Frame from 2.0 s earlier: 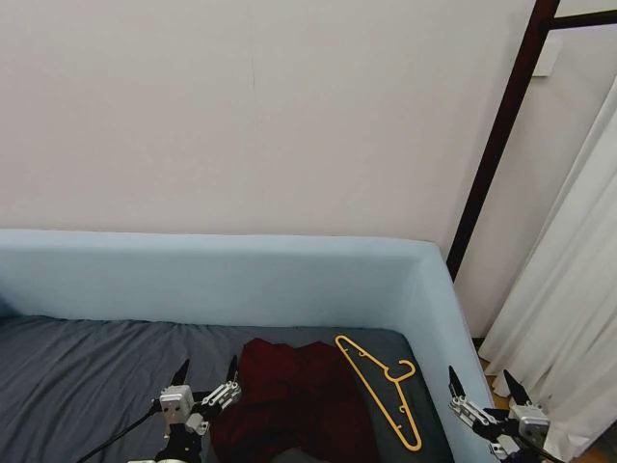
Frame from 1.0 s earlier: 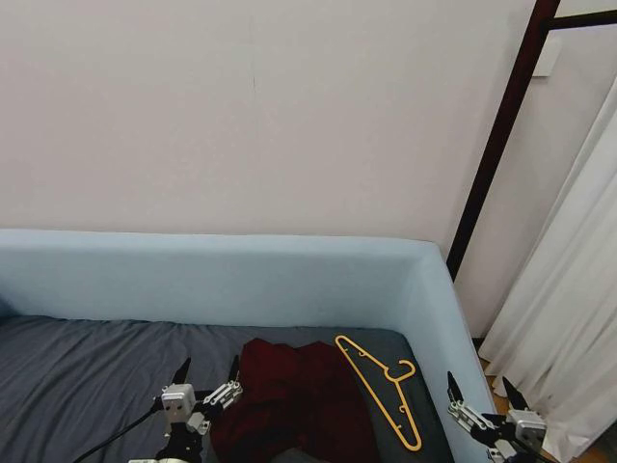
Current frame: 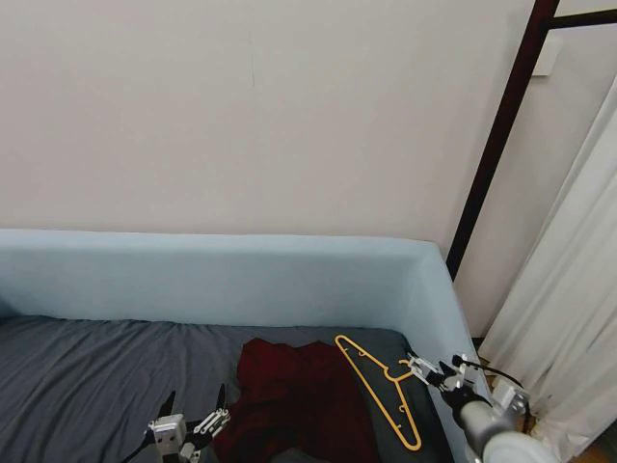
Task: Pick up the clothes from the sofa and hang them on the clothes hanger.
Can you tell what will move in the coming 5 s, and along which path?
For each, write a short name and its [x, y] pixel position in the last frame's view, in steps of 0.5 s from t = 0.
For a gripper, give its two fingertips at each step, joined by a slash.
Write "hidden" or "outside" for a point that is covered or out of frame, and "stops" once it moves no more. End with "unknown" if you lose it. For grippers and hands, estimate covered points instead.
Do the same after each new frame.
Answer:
dark red shirt: [297, 403] [297, 403] [297, 403] [297, 403] [297, 403] [298, 387] [308, 355] [324, 320] [325, 334] [302, 388] [293, 391]
robot's left gripper: [174, 395]/[218, 386] [155, 409]/[202, 397] [144, 412]/[192, 398] [137, 412]/[185, 399] [138, 414]/[186, 400] [140, 412]/[187, 399] [144, 403]/[190, 390] [140, 406]/[186, 392] [145, 407]/[191, 394] [131, 413]/[178, 398] [134, 410]/[181, 396]
robot's right gripper: [435, 362]/[405, 348] [376, 362]/[352, 344] [359, 359]/[337, 344] [345, 362]/[327, 352] [339, 361]/[334, 358] [328, 329]/[328, 329] [325, 224]/[324, 224] [358, 110]/[358, 110] [299, 262]/[298, 262] [255, 396]/[255, 396] [241, 421]/[234, 425]

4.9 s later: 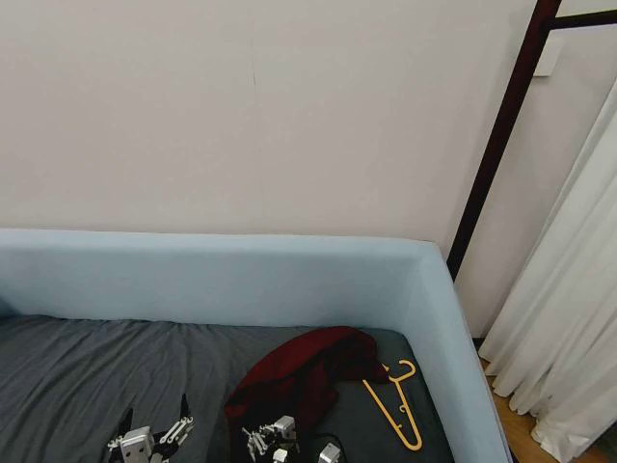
dark red shirt: [294, 389] [288, 398] [286, 400] [286, 400] [286, 400] [286, 400] [279, 400] [276, 383] [312, 341] [327, 329] [324, 339]
robot's left gripper: [133, 411]/[180, 397] [137, 408]/[183, 394] [136, 408]/[182, 394] [128, 411]/[176, 396] [128, 412]/[176, 397] [130, 414]/[178, 398] [140, 406]/[185, 392] [177, 352]/[220, 351] [175, 351]/[219, 353] [181, 341]/[225, 342] [187, 357]/[231, 361]
robot's right gripper: [242, 417]/[239, 419] [275, 381]/[257, 384] [345, 363]/[323, 345] [354, 359]/[337, 336] [355, 364]/[341, 346] [347, 358]/[342, 353] [332, 336]/[331, 336] [297, 302]/[297, 302] [342, 200]/[342, 200] [394, 124]/[394, 124] [306, 248]/[306, 247]

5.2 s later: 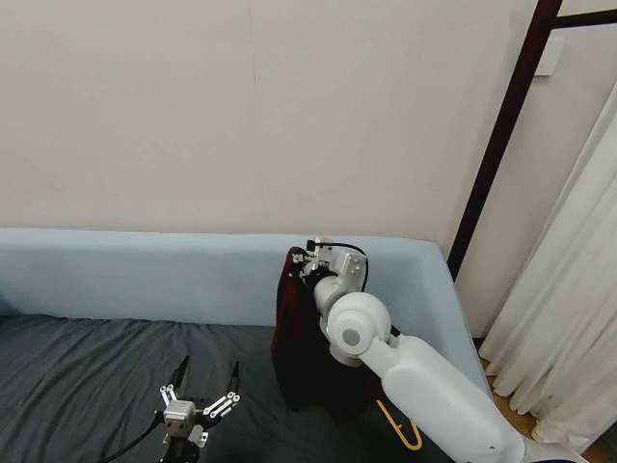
dark red shirt: [322, 342] [316, 343] [311, 343] [306, 345] [304, 346] [304, 346] [304, 347] [300, 352] [295, 357] [292, 368] [294, 396]
robot's left gripper: [189, 359]/[233, 363] [209, 353]/[254, 359] [238, 337]/[276, 352] [243, 336]/[277, 352] [247, 321]/[279, 334] [262, 321]/[291, 332] [275, 315]/[292, 321] [274, 318]/[274, 318] [248, 317]/[248, 317] [227, 329]/[228, 329] [225, 385]/[225, 385]
robot's right gripper: [294, 251]/[294, 251] [275, 248]/[275, 248] [262, 245]/[261, 245] [253, 241]/[253, 241] [250, 242]/[250, 242] [257, 240]/[257, 240] [251, 242]/[251, 242] [255, 243]/[255, 243] [283, 242]/[282, 242] [264, 287]/[264, 287] [268, 338]/[267, 338]

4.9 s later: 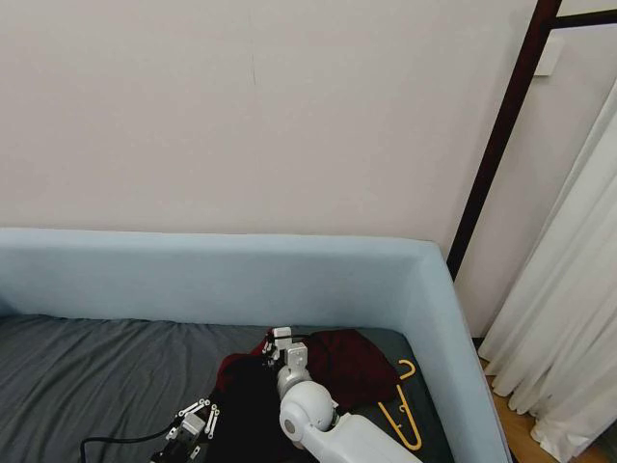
dark red shirt: [294, 395] [292, 397] [289, 398] [286, 396] [286, 396] [286, 395] [285, 382] [282, 350] [278, 275] [283, 290] [296, 366]
robot's left gripper: [225, 383]/[225, 383] [213, 400]/[213, 400] [205, 390]/[205, 390] [192, 374]/[193, 375] [192, 373]/[192, 373] [192, 367]/[192, 367] [192, 362]/[192, 362] [192, 281]/[192, 281] [156, 146]/[156, 146] [93, 41]/[93, 41] [221, 268]/[221, 268]
robot's right gripper: [270, 335]/[270, 335] [272, 360]/[257, 364] [311, 377]/[283, 390] [322, 380]/[293, 392] [312, 373]/[287, 383] [309, 378]/[299, 383] [306, 371]/[305, 371] [323, 276]/[322, 276] [399, 168]/[399, 168] [462, 104]/[461, 104] [379, 266]/[379, 266]

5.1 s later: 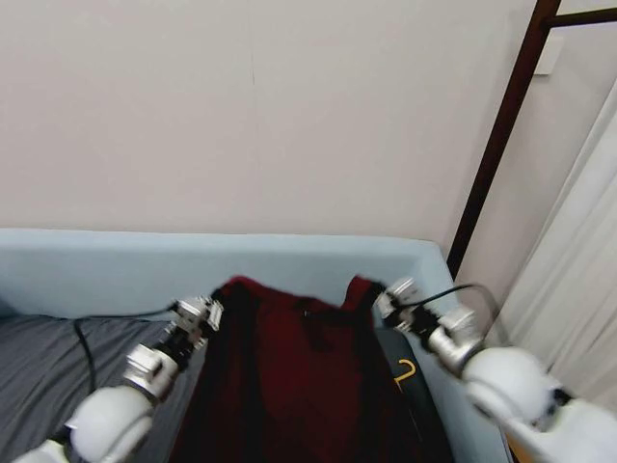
dark red shirt: [299, 381] [301, 396] [297, 406] [299, 409] [305, 409] [305, 409] [305, 409] [305, 408] [305, 406] [303, 404] [302, 401]
yellow clothes hanger: [384, 389] [384, 389] [384, 389] [384, 389] [384, 389] [384, 389] [385, 389] [382, 375] [371, 340] [340, 365] [313, 394]
robot's left gripper: [229, 288]/[230, 288] [231, 330]/[231, 330] [233, 350]/[234, 350] [224, 348]/[224, 348] [226, 345]/[226, 345] [221, 339]/[221, 339] [222, 339]/[222, 339] [223, 337]/[223, 337] [225, 331]/[225, 331] [230, 326]/[230, 326] [230, 324]/[230, 324]
robot's right gripper: [365, 286]/[364, 286] [348, 324]/[348, 324] [335, 344]/[335, 344] [352, 371]/[338, 373] [404, 370]/[375, 373] [420, 385]/[390, 385] [417, 394]/[399, 394] [408, 394]/[406, 394] [391, 343]/[390, 343] [380, 366]/[378, 367] [340, 402]/[339, 403]

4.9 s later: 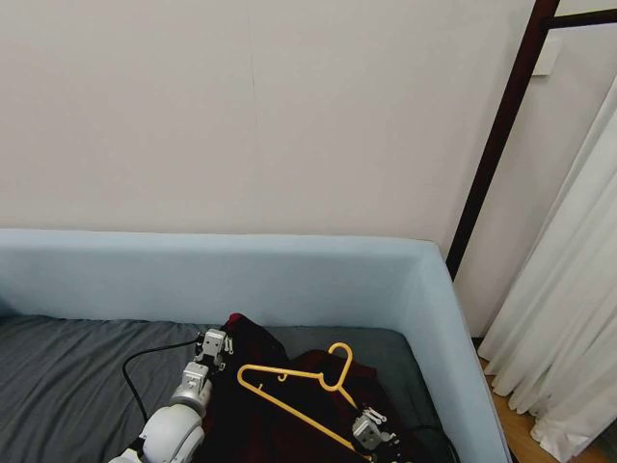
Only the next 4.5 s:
dark red shirt: [302, 401] [304, 402] [308, 404] [311, 405] [307, 405] [299, 399] [301, 400] [293, 390] [299, 388] [289, 393]
yellow clothes hanger: [312, 396] [315, 385] [327, 372] [328, 363] [321, 355] [308, 348] [312, 348] [307, 333] [313, 328] [293, 334]
robot's left gripper: [229, 323]/[229, 323] [235, 324]/[235, 324] [251, 331]/[251, 331] [278, 340]/[278, 340] [284, 356]/[284, 356] [285, 364]/[285, 364] [291, 363]/[291, 363] [265, 355]/[278, 360] [237, 329]/[276, 347] [223, 286]/[247, 320]
robot's right gripper: [347, 401]/[346, 403] [340, 388]/[338, 390] [354, 373]/[353, 374] [348, 364]/[346, 365] [347, 352]/[346, 353] [334, 349]/[333, 350] [340, 346]/[338, 347] [341, 332]/[340, 333] [350, 327]/[348, 328] [334, 329]/[332, 330]

